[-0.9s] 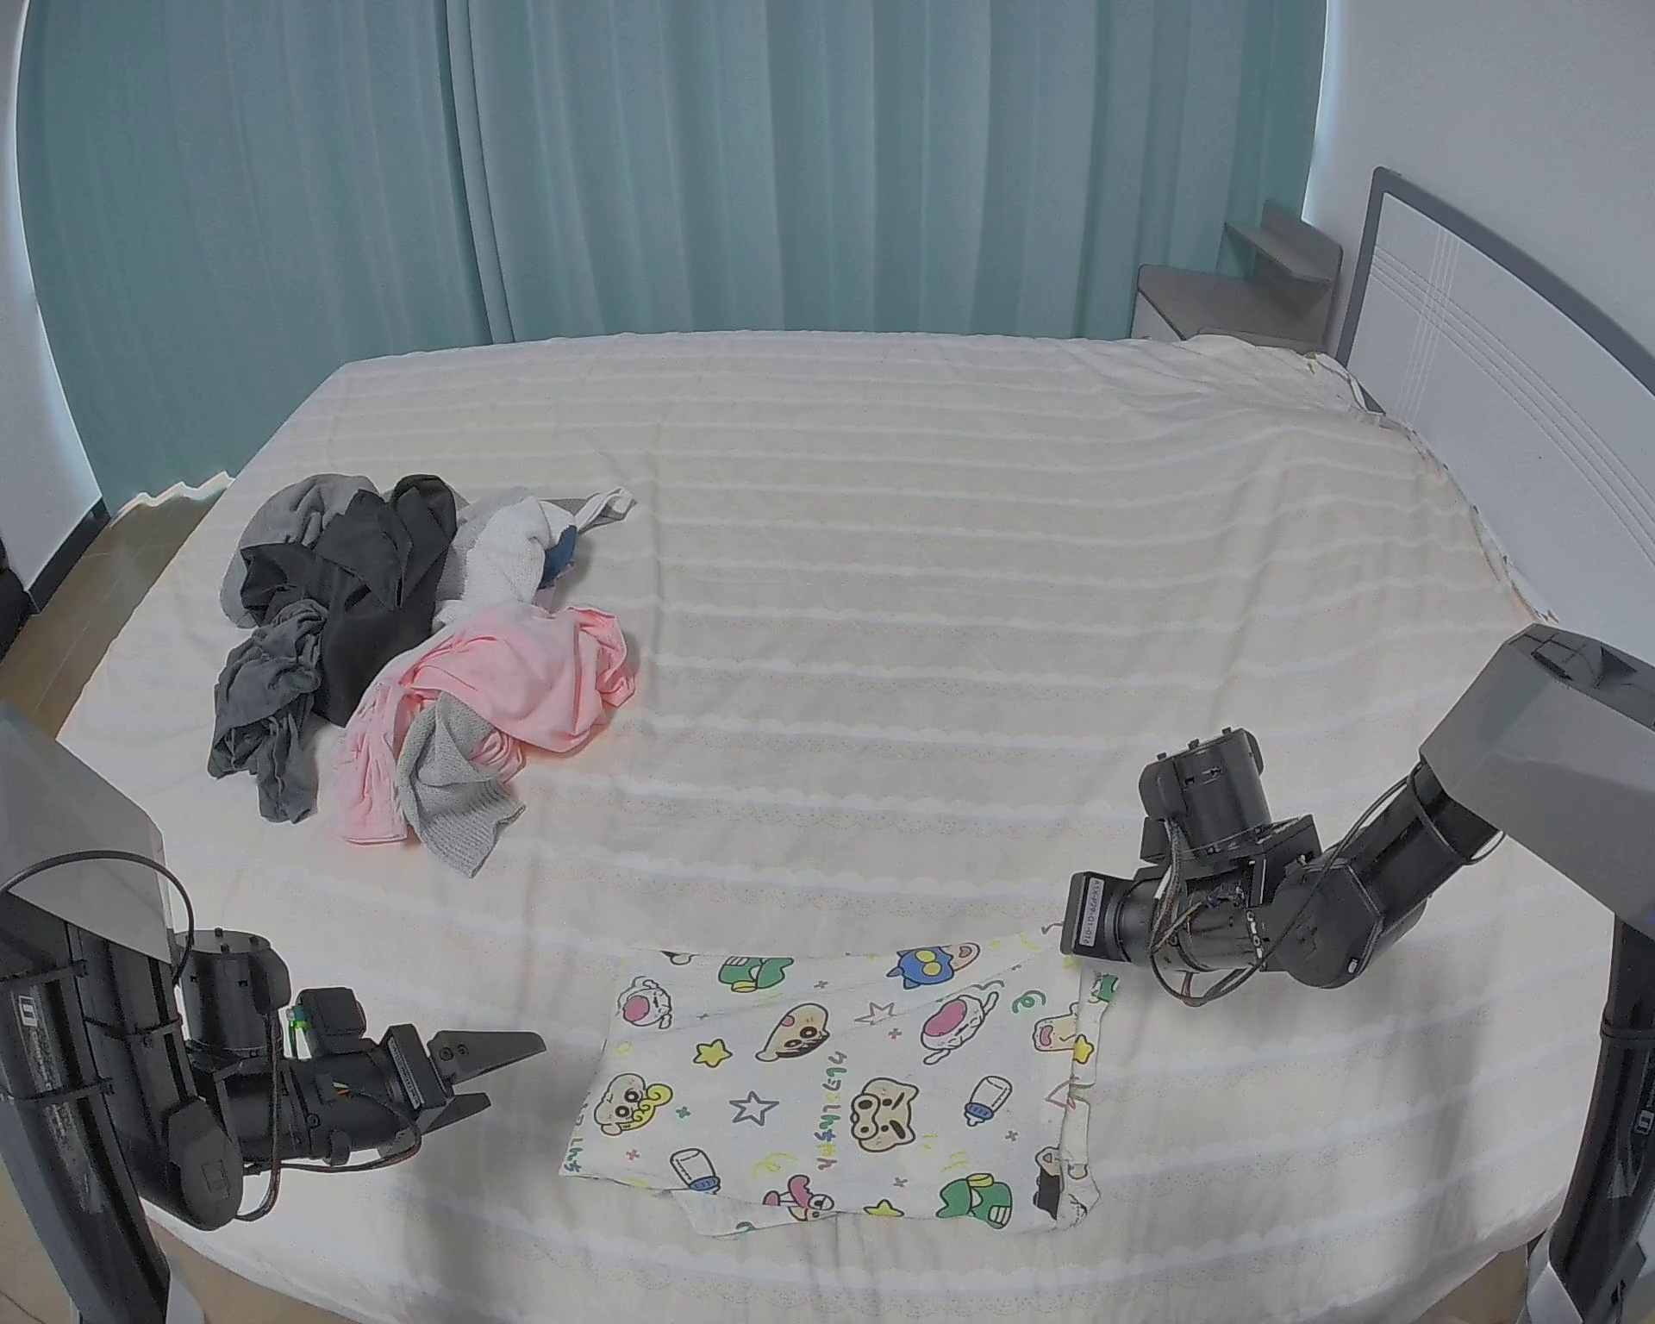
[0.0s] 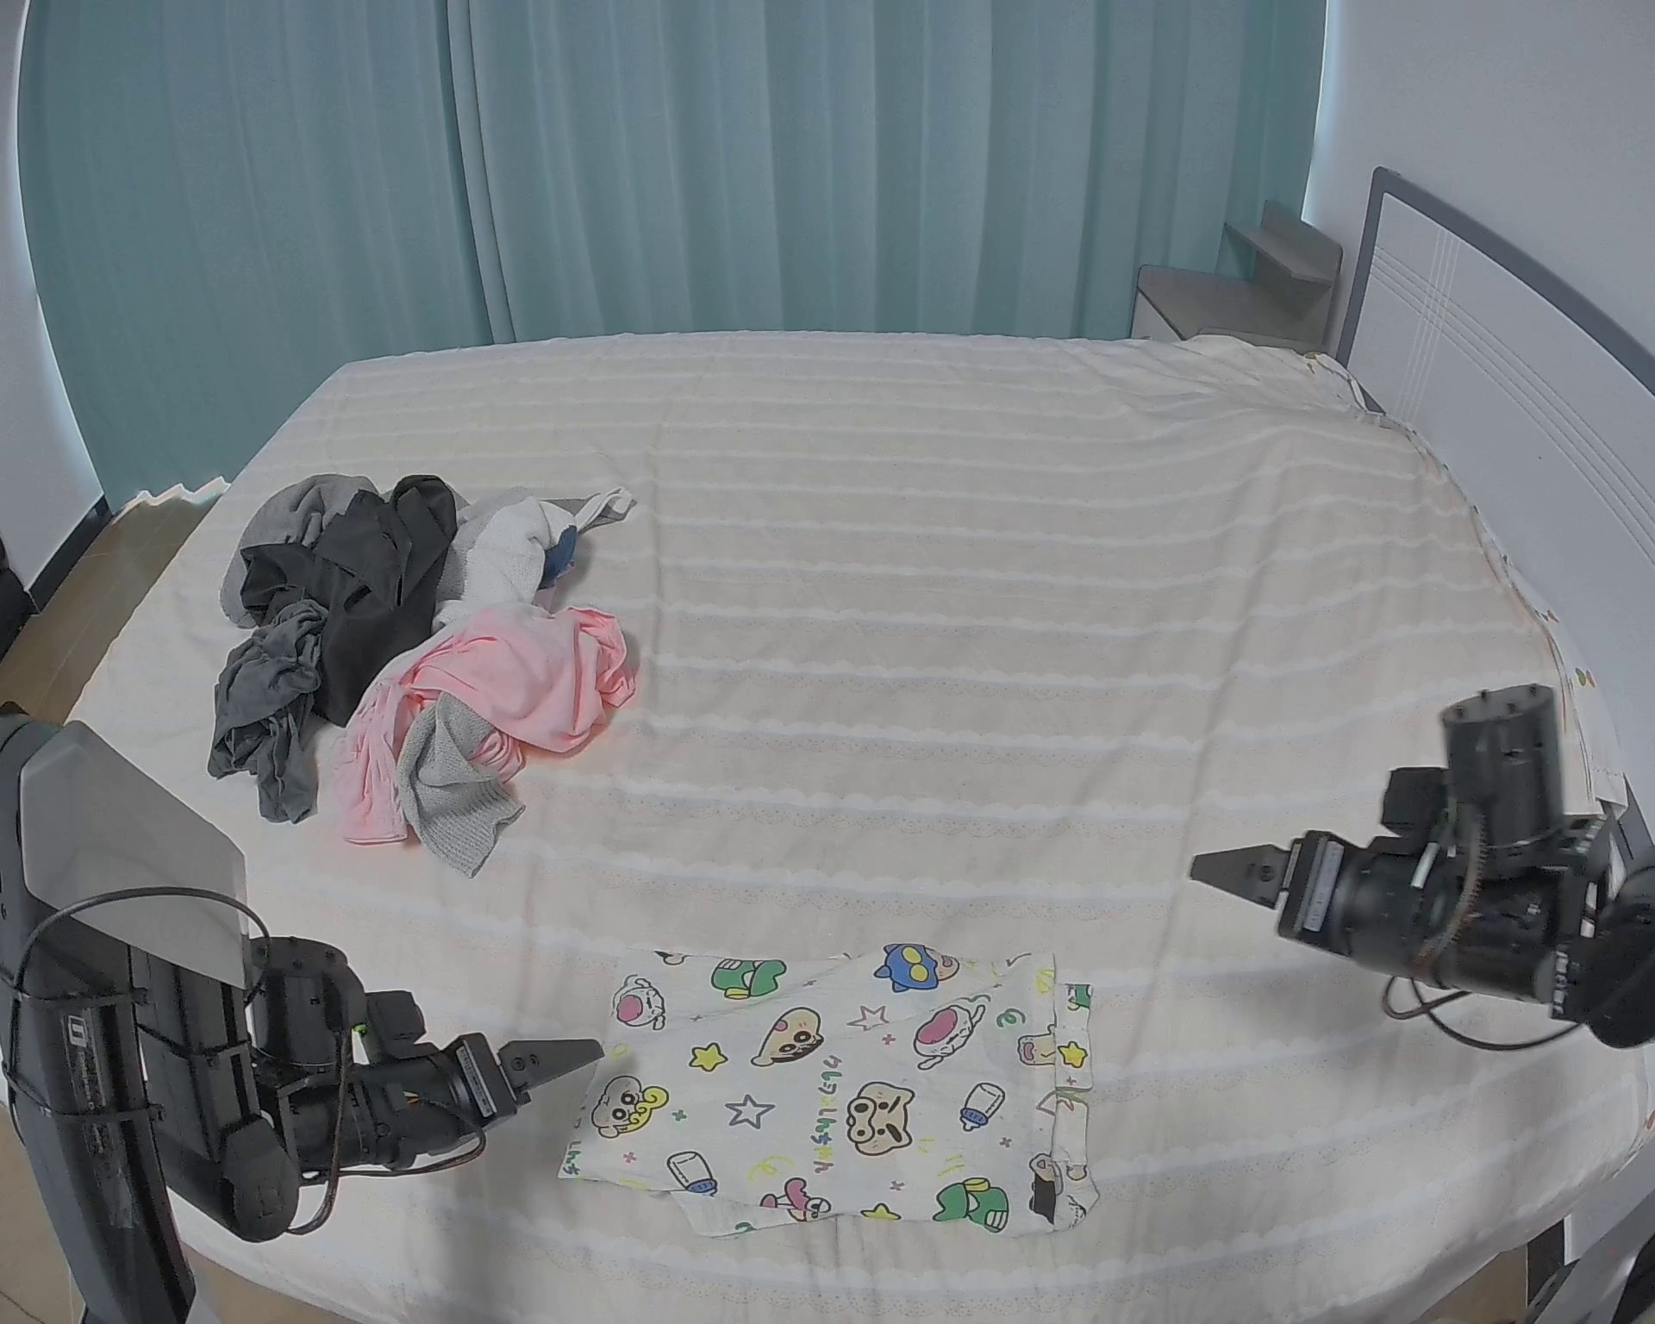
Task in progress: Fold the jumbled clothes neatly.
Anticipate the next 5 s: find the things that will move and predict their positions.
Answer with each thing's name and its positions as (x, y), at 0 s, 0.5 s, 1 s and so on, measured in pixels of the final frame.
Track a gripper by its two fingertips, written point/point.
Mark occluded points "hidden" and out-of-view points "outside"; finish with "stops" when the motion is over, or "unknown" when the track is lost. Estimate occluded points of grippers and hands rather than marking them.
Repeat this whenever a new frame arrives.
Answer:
white cartoon-print garment: (843, 1089) (843, 1089) (843, 1089) (843, 1089) (843, 1089) (838, 1091) (686, 1051) (535, 1011) (373, 972) (308, 962) (313, 967)
robot's left gripper: (524, 1093)/(591, 1050) (610, 1088)/(699, 1062) (636, 1084)/(733, 1066) (574, 1052)/(670, 1030) (626, 1056)/(725, 1040) (669, 1060)/(680, 1059) (584, 1038)/(593, 1036) (358, 964)/(363, 959) (176, 928)/(179, 922) (135, 965)/(153, 925) (89, 919)/(109, 864)
robot's right gripper: (1197, 847)/(1298, 891) (1481, 876)/(1533, 927) (1545, 926)/(1577, 968) (1538, 967)/(1570, 999) (1551, 982)/(1578, 1010) (1549, 988)/(1575, 1015) (1541, 998)/(1566, 1020) (1543, 962)/(1569, 979) (1518, 938)/(1556, 954) (1509, 964)/(1550, 975) (1524, 1002)/(1564, 996)

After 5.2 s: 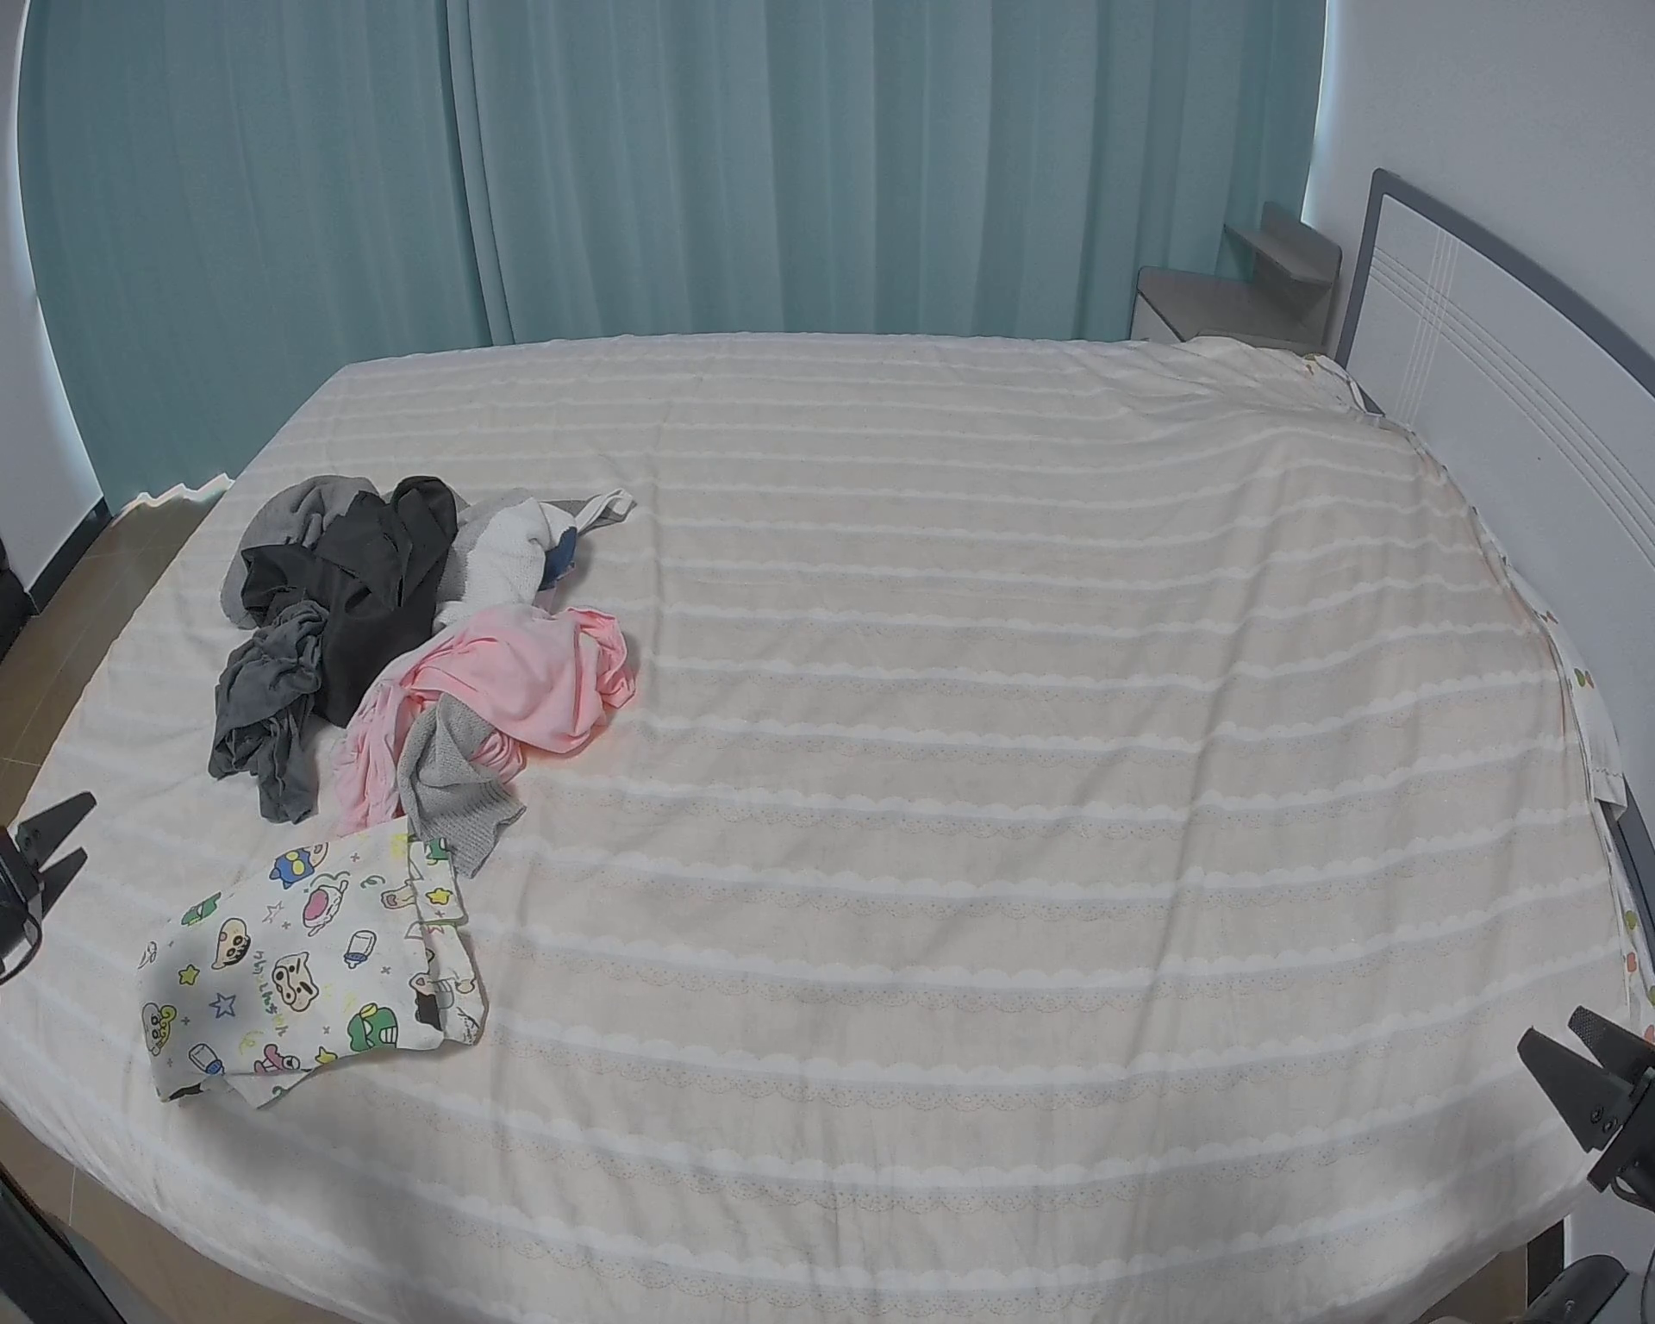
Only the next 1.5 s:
robot's left gripper: (76, 853)/(84, 803) (162, 800)/(111, 780) outside outside
robot's right gripper: (1536, 1020)/(1579, 1003) (1574, 1051)/(1621, 1035) (1559, 1095)/(1627, 1050) (1531, 1135)/(1627, 1052)

